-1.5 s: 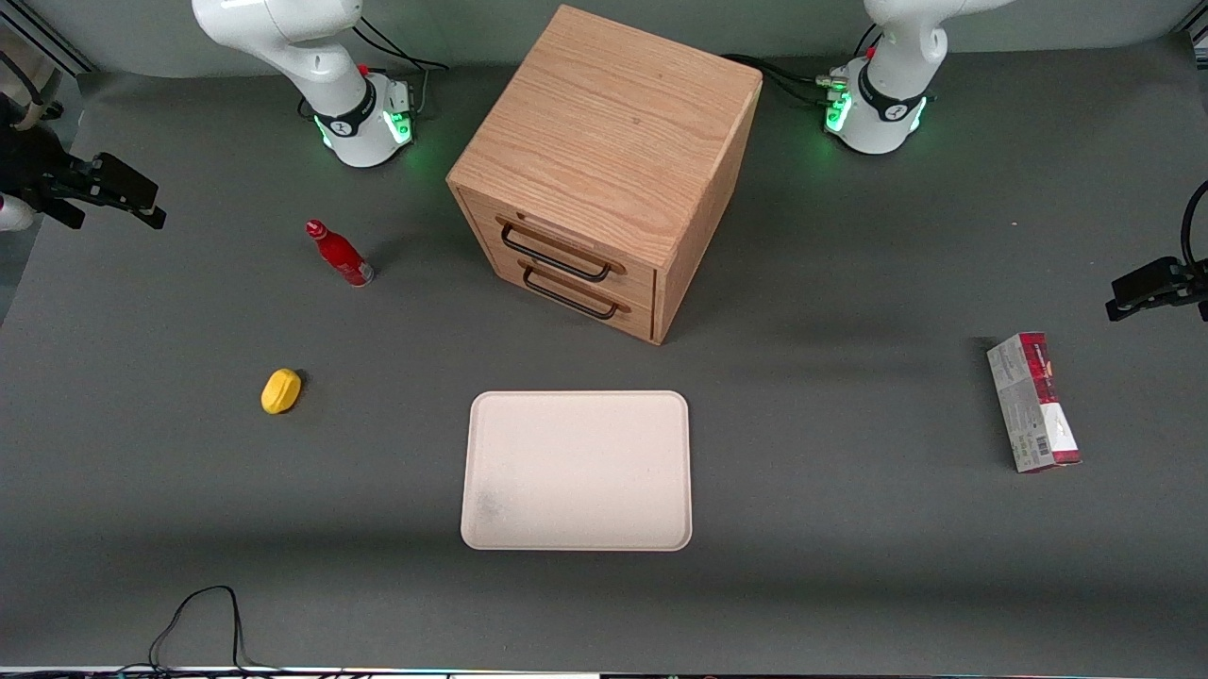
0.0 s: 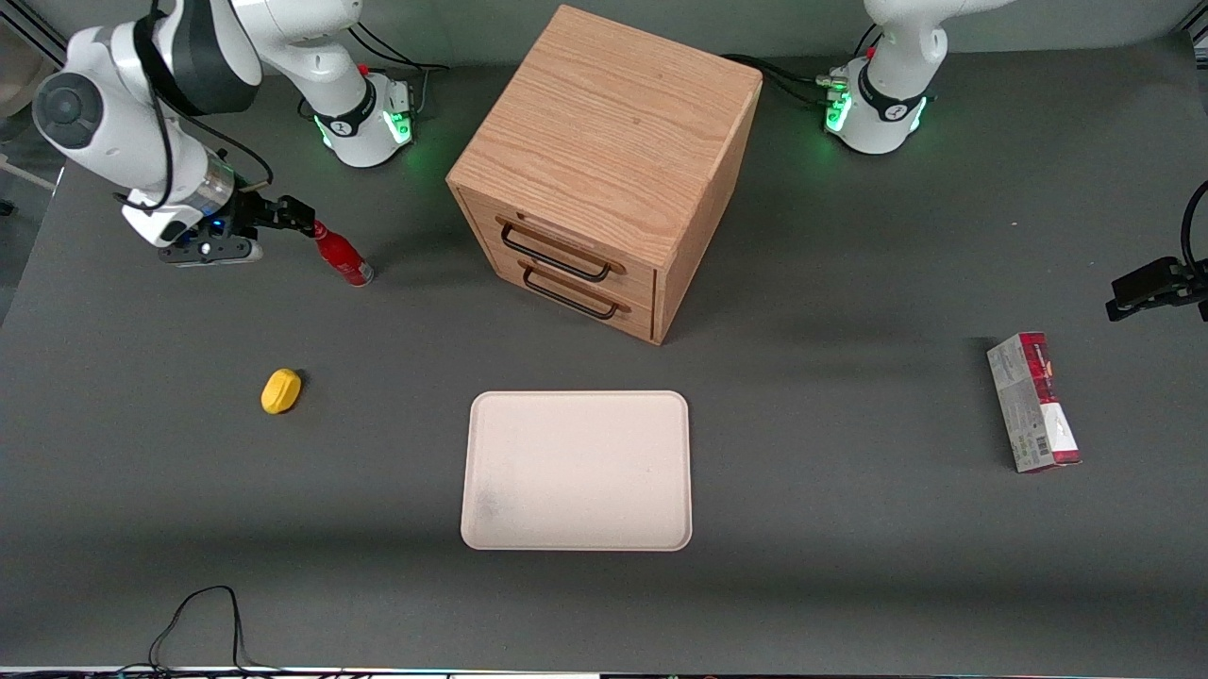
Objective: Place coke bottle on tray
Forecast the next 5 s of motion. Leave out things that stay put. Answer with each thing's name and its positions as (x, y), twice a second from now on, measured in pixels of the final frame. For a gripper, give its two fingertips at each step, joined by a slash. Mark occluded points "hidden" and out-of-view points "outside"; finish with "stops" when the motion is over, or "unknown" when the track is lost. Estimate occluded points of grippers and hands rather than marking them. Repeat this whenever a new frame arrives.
red coke bottle: (340, 253) (340, 253) (340, 253) (334, 261) (319, 281) (300, 339) (335, 402) (400, 448) (465, 494) (475, 506) (481, 516)
gripper: (257, 236)/(310, 233) (287, 237)/(336, 233) (296, 233)/(338, 230) (310, 235)/(327, 234) (292, 256)/(309, 255) (252, 307)/(273, 306) (309, 393)/(331, 389) (444, 458)/(464, 455) (442, 475)/(461, 473) (449, 485)/(471, 482) (441, 496)/(496, 489)

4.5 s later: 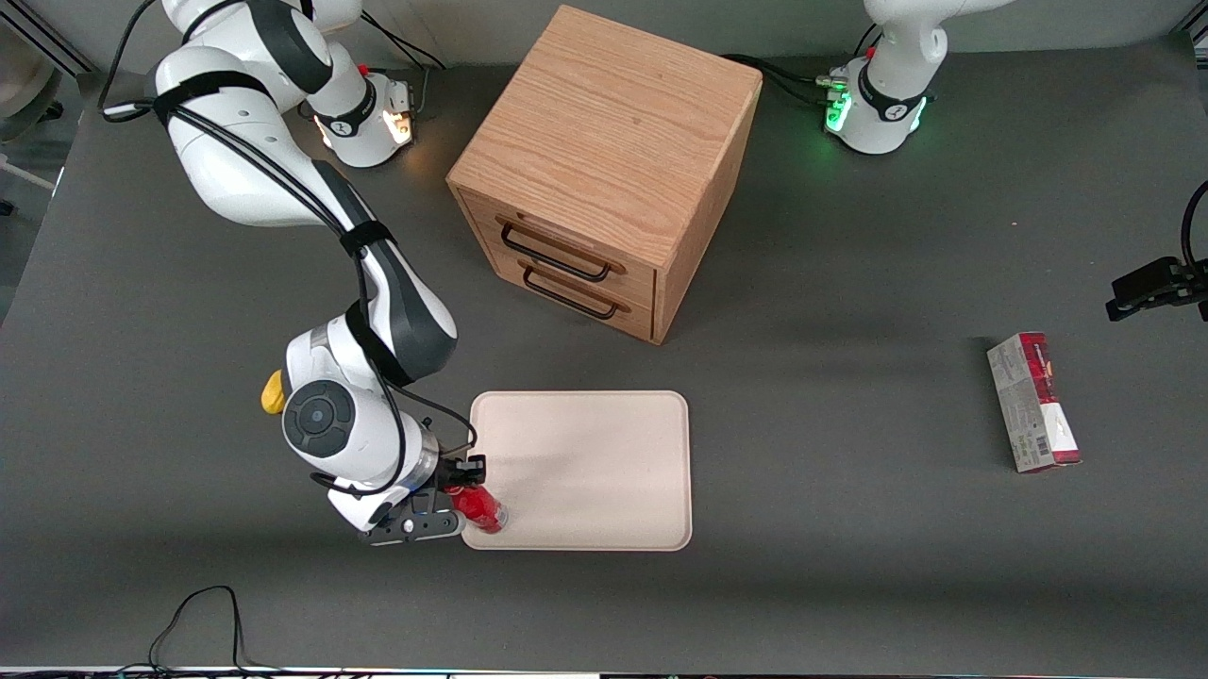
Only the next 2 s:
gripper: (448, 486)/(474, 483) (440, 496)/(496, 489) (400, 497)/(460, 491) (219, 414)/(291, 410) (78, 260)/(150, 255)

